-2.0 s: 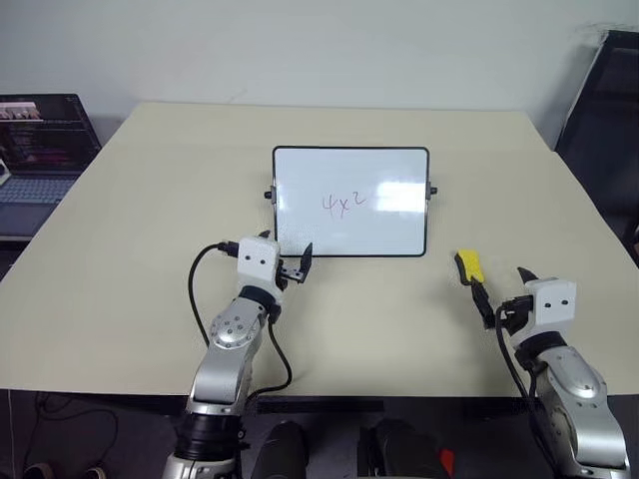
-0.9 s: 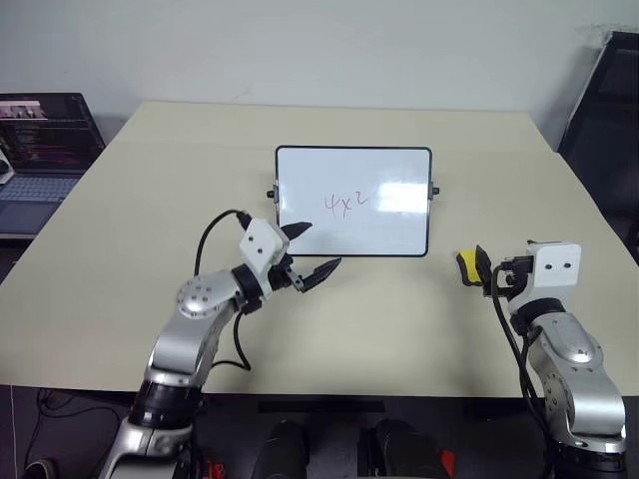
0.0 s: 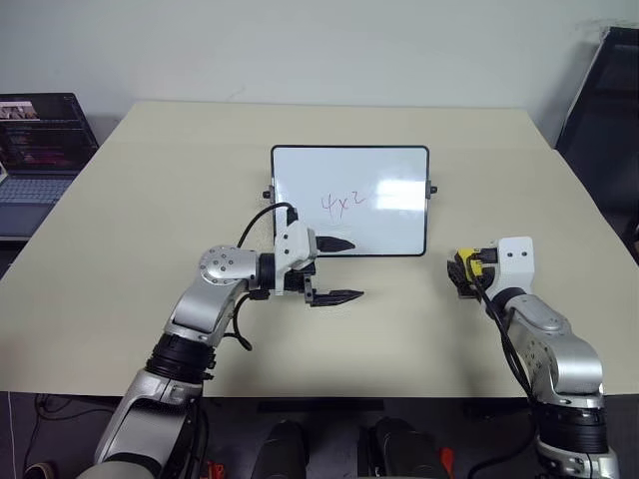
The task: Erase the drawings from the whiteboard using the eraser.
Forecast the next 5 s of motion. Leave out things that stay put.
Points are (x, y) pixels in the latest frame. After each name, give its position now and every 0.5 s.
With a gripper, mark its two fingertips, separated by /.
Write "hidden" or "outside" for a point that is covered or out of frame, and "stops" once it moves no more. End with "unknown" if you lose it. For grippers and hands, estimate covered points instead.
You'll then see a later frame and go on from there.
yellow and black eraser: (469, 267) (471, 266) (455, 260) (410, 226) (371, 186) (371, 199) (370, 212) (367, 202) (367, 203) (403, 231) (380, 220)
left gripper: (355, 246)/(364, 292) (360, 246)/(369, 293) (334, 237)/(355, 276) (302, 225)/(332, 254) (288, 217)/(320, 243) (293, 217)/(325, 244) (299, 217)/(329, 245) (300, 220)/(330, 249) (284, 230)/(318, 253) (270, 231)/(305, 251) (270, 224)/(305, 246)
right gripper: (447, 260)/(494, 255) (458, 260)/(482, 256) (437, 250)/(461, 251) (392, 224)/(415, 217) (358, 189)/(377, 177) (359, 202)/(377, 190) (359, 216)/(377, 204) (356, 207)/(374, 194) (348, 201)/(371, 196) (381, 225)/(407, 223) (358, 216)/(382, 211)

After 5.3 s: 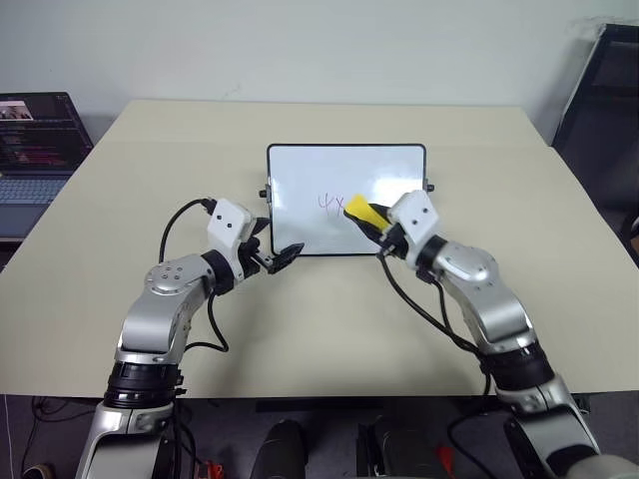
yellow and black eraser: (366, 214) (348, 193) (347, 196) (348, 211) (345, 214) (343, 199) (343, 198) (342, 208) (349, 212) (370, 211) (393, 235)
left gripper: (271, 220)/(305, 242) (279, 223)/(310, 250) (286, 225)/(316, 253) (289, 227)/(319, 255) (292, 228)/(322, 256) (293, 227)/(322, 256) (293, 227)/(322, 256) (294, 227)/(323, 256) (294, 228)/(323, 256) (286, 232)/(317, 259) (274, 229)/(307, 252)
right gripper: (343, 212)/(366, 204) (335, 197)/(353, 185) (336, 202)/(353, 188) (338, 217)/(353, 202) (335, 220)/(350, 205) (333, 205)/(348, 190) (333, 205)/(348, 189) (333, 215)/(346, 199) (339, 219)/(353, 203) (354, 214)/(374, 202) (372, 232)/(396, 226)

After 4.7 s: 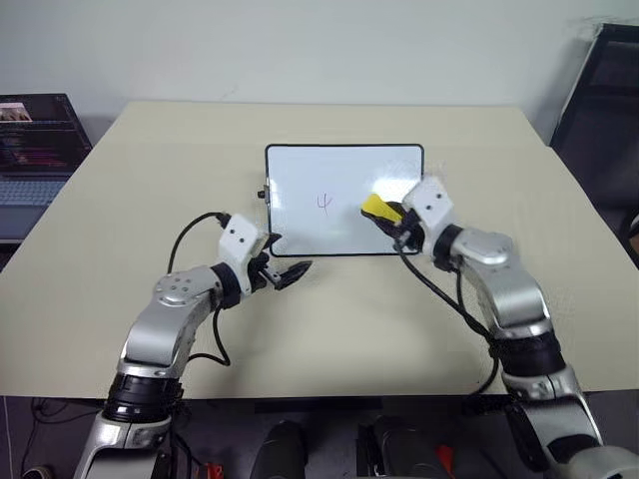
yellow and black eraser: (381, 211) (400, 251) (401, 250) (372, 208) (338, 198) (328, 199) (323, 209) (328, 206) (330, 208) (331, 205) (333, 213)
left gripper: (282, 235)/(313, 260) (269, 226)/(303, 246) (269, 225)/(303, 245) (261, 219)/(297, 239) (259, 218)/(295, 237) (260, 218)/(295, 240) (262, 219)/(295, 242) (269, 215)/(302, 239) (273, 217)/(305, 242) (275, 219)/(307, 245) (277, 220)/(309, 246)
right gripper: (361, 211)/(384, 202) (378, 246)/(404, 242) (379, 244)/(404, 240) (353, 208)/(376, 199) (325, 202)/(344, 189) (317, 204)/(333, 190) (314, 216)/(327, 200) (318, 213)/(332, 197) (319, 214)/(334, 199) (320, 211)/(335, 196) (323, 219)/(337, 204)

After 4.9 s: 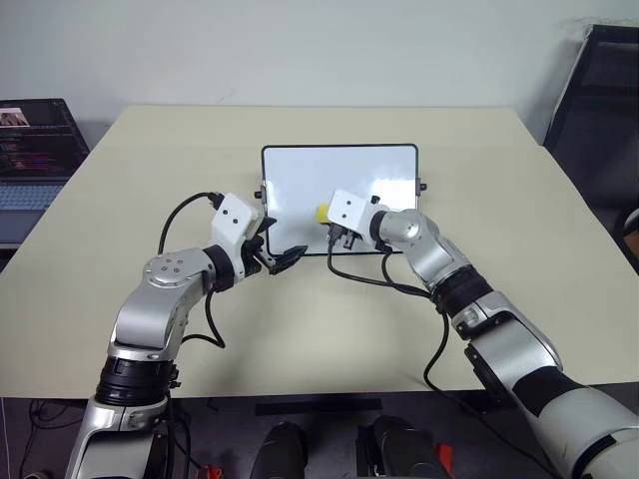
yellow and black eraser: (332, 217) (337, 199) (327, 208) (352, 202) (376, 196) (426, 218) (468, 264) (474, 265) (470, 271) stops
left gripper: (277, 220)/(309, 245) (281, 223)/(310, 249) (283, 224)/(312, 250) (288, 223)/(317, 251) (293, 223)/(321, 252) (322, 229)/(344, 264) (374, 243)/(386, 285) (389, 242)/(400, 285) (395, 241)/(404, 285) (370, 227)/(385, 267) (278, 234)/(313, 256)
right gripper: (321, 223)/(335, 208) (327, 206)/(341, 190) (318, 215)/(332, 199) (339, 207)/(356, 193) (361, 199)/(381, 188) (409, 215)/(433, 210) (453, 258)/(478, 254) (460, 256)/(484, 254) (455, 259)/(490, 257) (431, 237)/(475, 232) (432, 251)/(479, 240)

